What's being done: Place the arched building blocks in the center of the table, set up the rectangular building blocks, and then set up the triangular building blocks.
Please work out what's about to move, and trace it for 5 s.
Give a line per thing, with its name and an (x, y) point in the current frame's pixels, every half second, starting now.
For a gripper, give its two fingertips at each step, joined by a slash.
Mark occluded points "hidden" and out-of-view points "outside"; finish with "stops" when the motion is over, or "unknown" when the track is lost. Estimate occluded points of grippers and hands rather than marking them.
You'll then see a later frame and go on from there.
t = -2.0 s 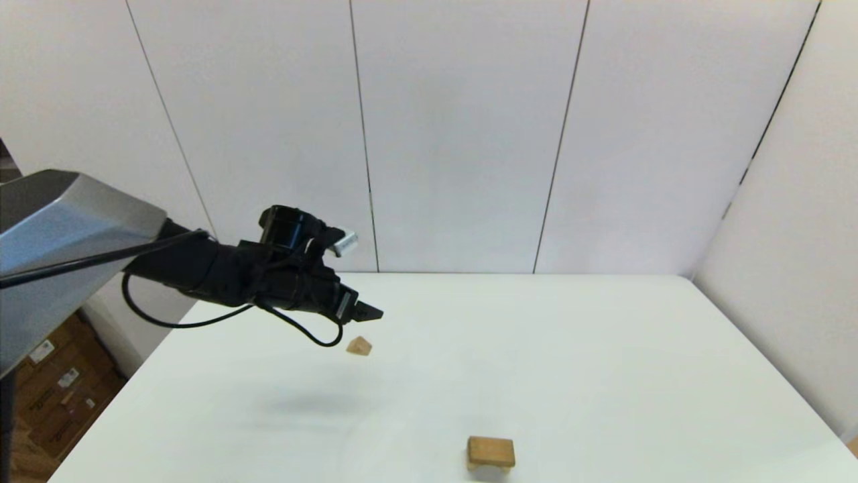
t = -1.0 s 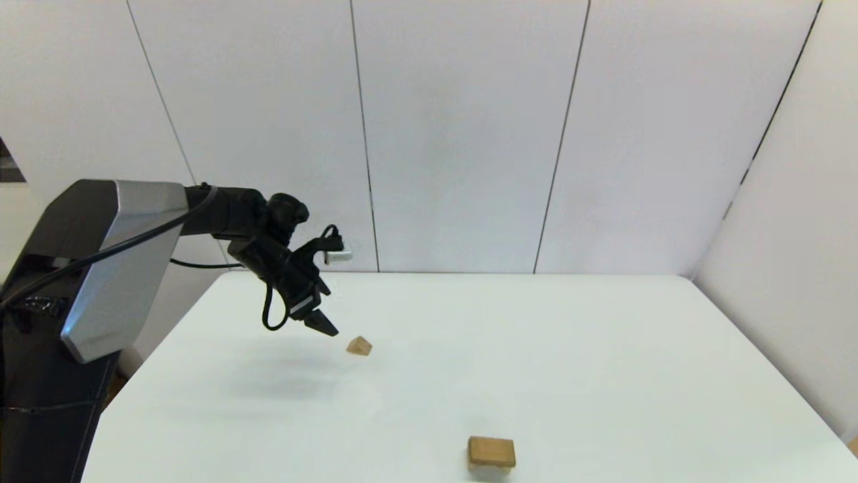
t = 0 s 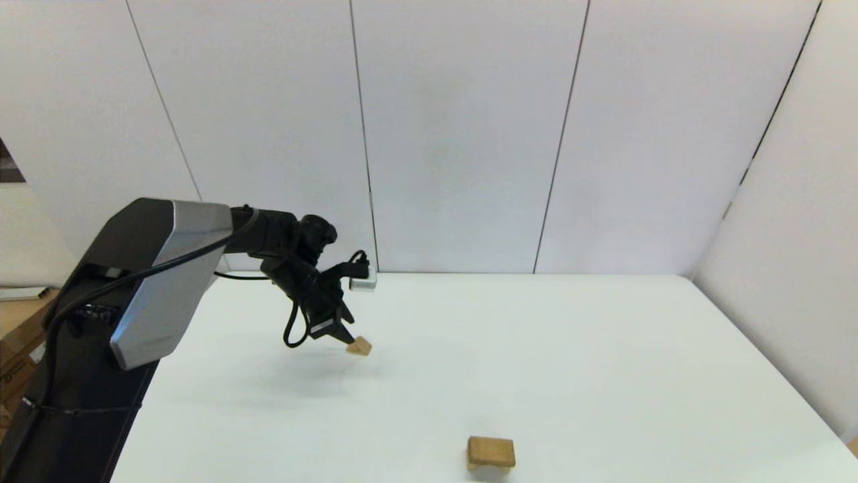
robot's left gripper: (351, 327)/(352, 335) (355, 335)/(355, 336) (357, 334)/(357, 335) (356, 325)/(358, 346) (360, 316)/(360, 350) (365, 306)/(364, 347) (359, 304)/(354, 348) (360, 316)/(354, 359) (361, 322)/(355, 365) stops

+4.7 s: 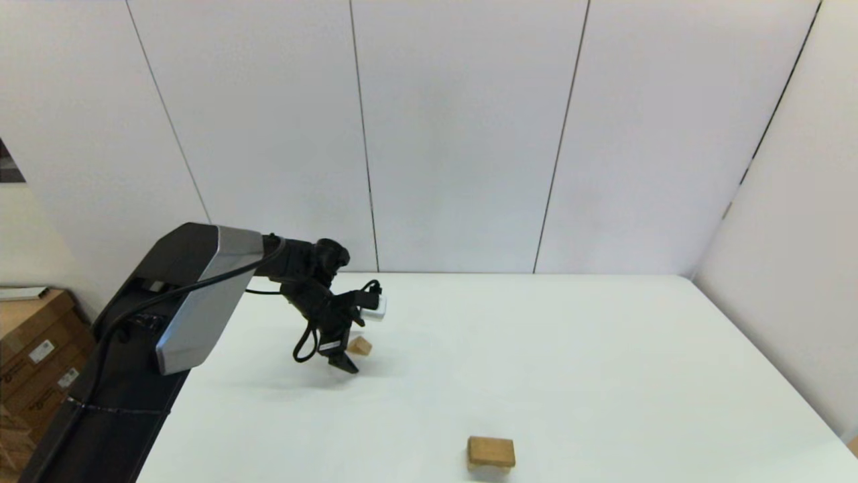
triangular wooden block: (359, 346) (359, 346) (359, 346) (365, 341) (398, 340) (449, 364) (477, 395) (490, 427) (496, 444) (489, 451) (490, 451)
robot's left gripper: (361, 327)/(355, 370) (359, 336)/(356, 363) (358, 343)/(357, 352) (359, 333)/(359, 342) (401, 332)/(399, 342) (462, 361)/(460, 374) (474, 396)/(472, 410) (490, 419)/(490, 434) (498, 436)/(498, 451) stops

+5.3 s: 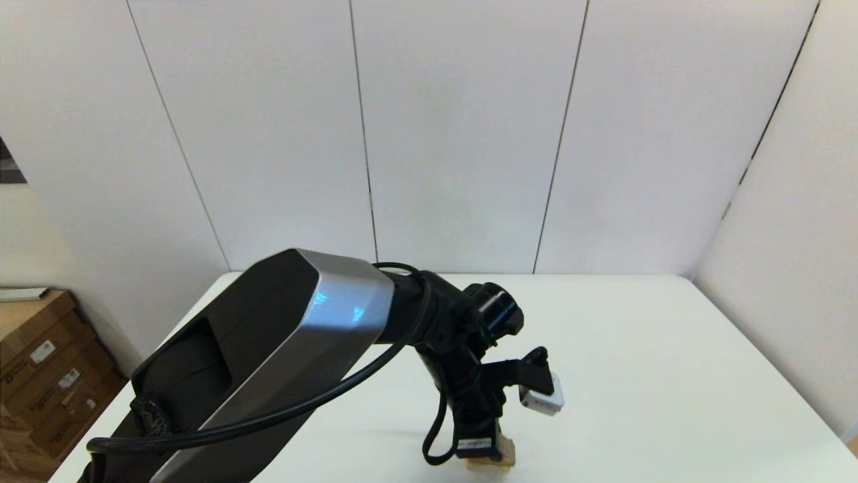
robot's left gripper: (496, 437)/(497, 452) (490, 434)/(491, 447) (492, 428)/(493, 442) (491, 429)/(492, 443) (491, 430)/(492, 444) (492, 430)/(493, 444) (491, 421)/(493, 453) (496, 394)/(502, 447) (480, 323)/(495, 383) (356, 224)/(387, 296) outside/(6, 284)

